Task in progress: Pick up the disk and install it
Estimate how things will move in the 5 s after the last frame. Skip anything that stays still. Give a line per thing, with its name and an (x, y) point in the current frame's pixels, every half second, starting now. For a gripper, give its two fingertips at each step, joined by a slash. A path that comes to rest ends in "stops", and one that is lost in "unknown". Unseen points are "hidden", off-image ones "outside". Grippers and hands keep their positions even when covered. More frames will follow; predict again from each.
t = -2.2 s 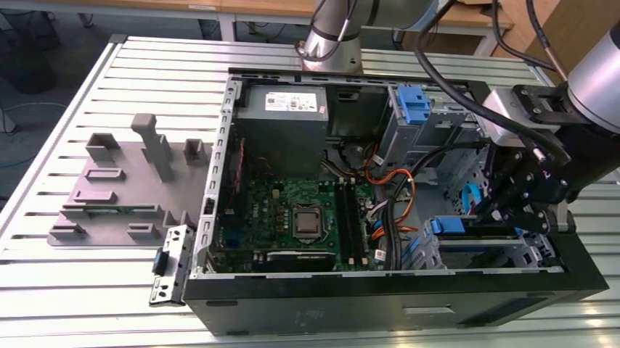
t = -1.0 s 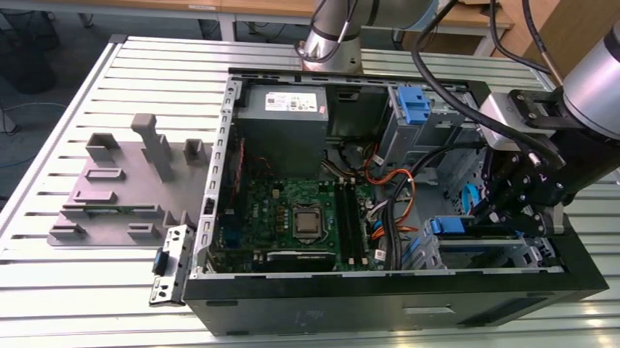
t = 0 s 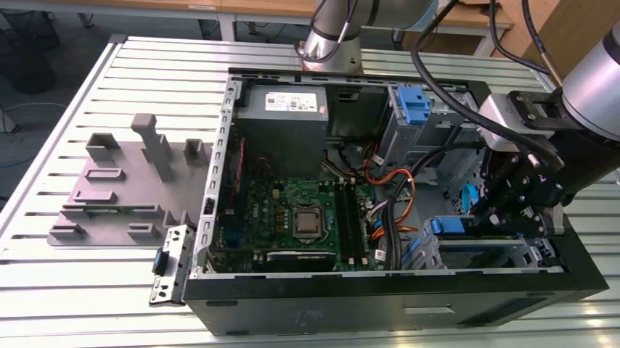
gripper: (473, 215)/(477, 225) (473, 215)/(477, 225) (477, 211)/(480, 221) (480, 207)/(484, 217) (482, 206)/(486, 216) (486, 206)/(490, 216) (487, 206)/(491, 216) (487, 205)/(491, 216) (488, 205)/(492, 215) (490, 202)/(495, 213) (492, 201)/(496, 211)

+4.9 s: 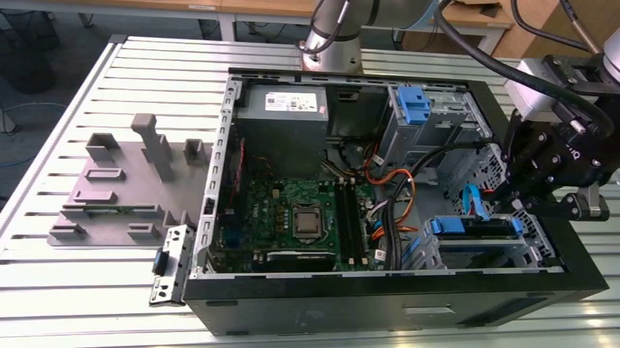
power cable connector with red wires: (492, 199) (492, 199) (491, 197) (495, 197) (499, 197) (506, 197) (510, 197) stops
gripper: (492, 201)/(496, 211) (492, 200)/(496, 210) (490, 195)/(494, 205) (494, 193)/(499, 203) (501, 193)/(505, 203) (505, 194)/(509, 204) (507, 194)/(512, 204) (509, 194)/(514, 204) stops

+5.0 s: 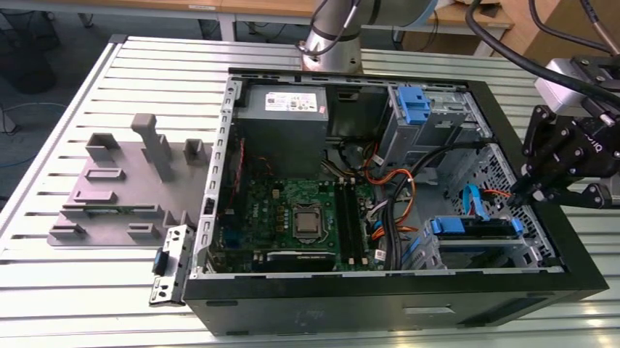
power cable connector with red wires: (513, 199) (512, 200) (510, 201) (507, 203) (504, 204) (501, 207) (499, 208) stops
gripper: (512, 193)/(517, 203) (513, 194)/(517, 204) (511, 196)/(516, 206) (509, 199)/(513, 209) (504, 201)/(509, 211) (501, 204)/(505, 213) (499, 206)/(504, 215) stops

